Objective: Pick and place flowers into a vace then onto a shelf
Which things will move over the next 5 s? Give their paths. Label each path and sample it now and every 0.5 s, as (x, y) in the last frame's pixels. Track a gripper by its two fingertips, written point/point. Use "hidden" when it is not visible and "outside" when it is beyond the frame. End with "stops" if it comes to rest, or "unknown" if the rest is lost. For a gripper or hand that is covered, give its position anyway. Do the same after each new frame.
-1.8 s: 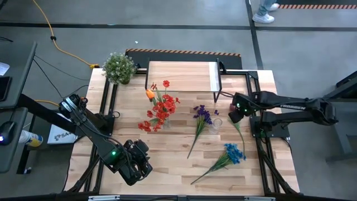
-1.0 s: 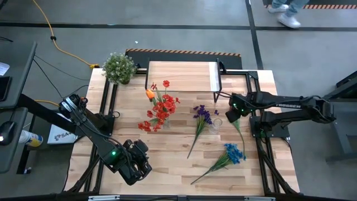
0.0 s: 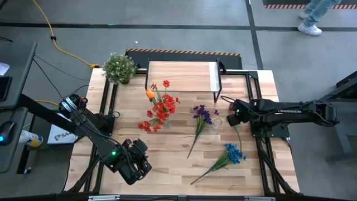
dark red tulip: (236, 128) (237, 129) (237, 129) (239, 125) (240, 120) (241, 111) (237, 94) (234, 84) (230, 87) (228, 90) (226, 94)
robot's right gripper: (233, 121)/(237, 120) (235, 121)/(235, 121) (234, 123)/(235, 122) (234, 123)/(234, 123) (236, 118)/(236, 118) (239, 104)/(239, 104) (238, 85)/(238, 85) (232, 79)/(232, 79) (224, 87)/(224, 87) (230, 91)/(230, 91) (228, 95)/(228, 95)

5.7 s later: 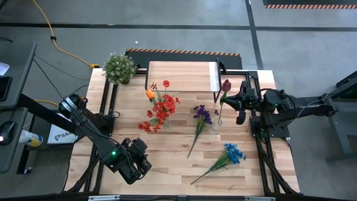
dark red tulip: (223, 99) (222, 102) (222, 105) (222, 109) (220, 113) (219, 109) stops
robot's left gripper: (145, 152)/(148, 155) (145, 152)/(148, 155) (145, 152)/(148, 155) (145, 152)/(148, 155) (145, 152)/(148, 155) (145, 152)/(148, 155) (146, 154)/(149, 157) (155, 162)/(158, 165) (166, 175)/(168, 178) (170, 179)/(173, 181) (169, 178)/(171, 180)
robot's right gripper: (221, 99)/(221, 99) (220, 102)/(220, 102) (220, 107)/(220, 106) (221, 110)/(221, 109) (222, 113)/(222, 111) (222, 118)/(222, 114) (222, 119)/(221, 115) (223, 119)/(221, 115) (229, 118)/(226, 114) (248, 126)/(243, 122) (261, 146)/(255, 143)

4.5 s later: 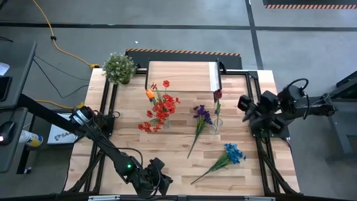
robot's left gripper: (170, 179)/(173, 181) (169, 178)/(171, 180) (168, 178)/(170, 180) (160, 181)/(163, 183) (158, 181)/(160, 184) (157, 180)/(159, 183) (156, 180)/(159, 183) (155, 180)/(157, 184) (154, 179)/(156, 183) stops
robot's right gripper: (248, 126)/(243, 122) (261, 146)/(255, 143) (263, 167)/(256, 164) (239, 182)/(234, 176) (225, 180)/(221, 175) (220, 173)/(216, 169) (217, 173)/(214, 169) (215, 175)/(212, 170) (214, 175)/(211, 170) (212, 174)/(209, 168) (212, 177)/(207, 169)

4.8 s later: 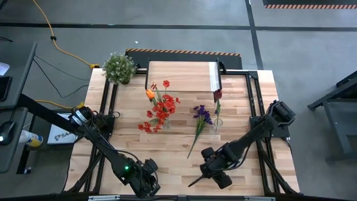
blue flower bunch: (223, 161) (223, 161) (223, 162) (224, 163) (225, 164) (228, 169) (227, 169) (222, 162) (217, 153) (214, 146) (212, 141)
robot's left gripper: (153, 178)/(156, 181) (153, 178)/(155, 181) (153, 178)/(155, 182) (152, 179)/(154, 182) (152, 179)/(154, 182) (152, 179)/(154, 182) (154, 180)/(156, 184) (161, 194)/(163, 197) outside outside outside
robot's right gripper: (213, 178)/(208, 169) (212, 176)/(208, 168) (212, 175)/(208, 167) (213, 171)/(210, 164) (215, 170)/(214, 166) (217, 171)/(216, 170) (218, 173)/(218, 172) (213, 167)/(213, 167) (208, 156)/(208, 156) (208, 150)/(208, 150) (210, 151)/(210, 151)

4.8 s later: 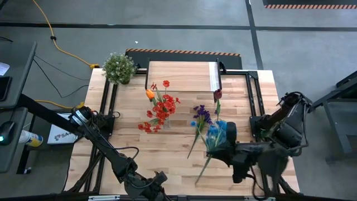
blue flower bunch: (212, 142) (213, 138) (215, 133) (216, 132) (217, 136) (218, 140) (218, 140) (217, 139) (219, 141) (222, 142) (218, 140)
robot's left gripper: outside (181, 200)/outside (186, 193)/(185, 195) (191, 185)/(190, 187) (198, 179)/(198, 181) (201, 171)/(202, 172) (202, 167)/(203, 168) stops
robot's right gripper: (209, 152)/(208, 152) (208, 149)/(208, 149) (208, 145)/(208, 145) (205, 147)/(205, 147) (206, 151)/(205, 151) (210, 157)/(209, 158) (207, 158)/(207, 158) (203, 154)/(203, 154) (210, 159)/(210, 159) (212, 158)/(212, 158) (208, 155)/(208, 155)

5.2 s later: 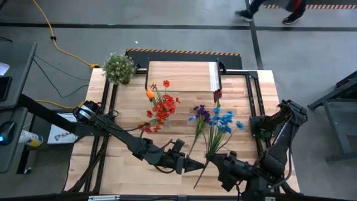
blue flower bunch: (216, 138) (213, 137) (210, 136) (210, 137) (210, 137) (210, 137) (210, 134) (212, 131) (215, 127) (215, 120) (220, 108)
robot's left gripper: (203, 166)/(204, 167) (203, 166)/(204, 167) (205, 162)/(205, 163) (205, 165)/(205, 165) (205, 165)/(205, 165) (205, 164)/(205, 164) (206, 161)/(206, 162) (208, 162)/(208, 163) (211, 158)/(211, 159) (211, 147)/(212, 148) (217, 134)/(217, 136)
robot's right gripper: (207, 154)/(207, 154) (203, 149)/(203, 150) (201, 153)/(201, 153) (201, 153)/(201, 153) (205, 154)/(204, 154) (210, 155)/(210, 155) (217, 156)/(218, 156) (221, 151)/(223, 149) (238, 124)/(240, 120) (251, 111)/(251, 106) (248, 123)/(247, 119)

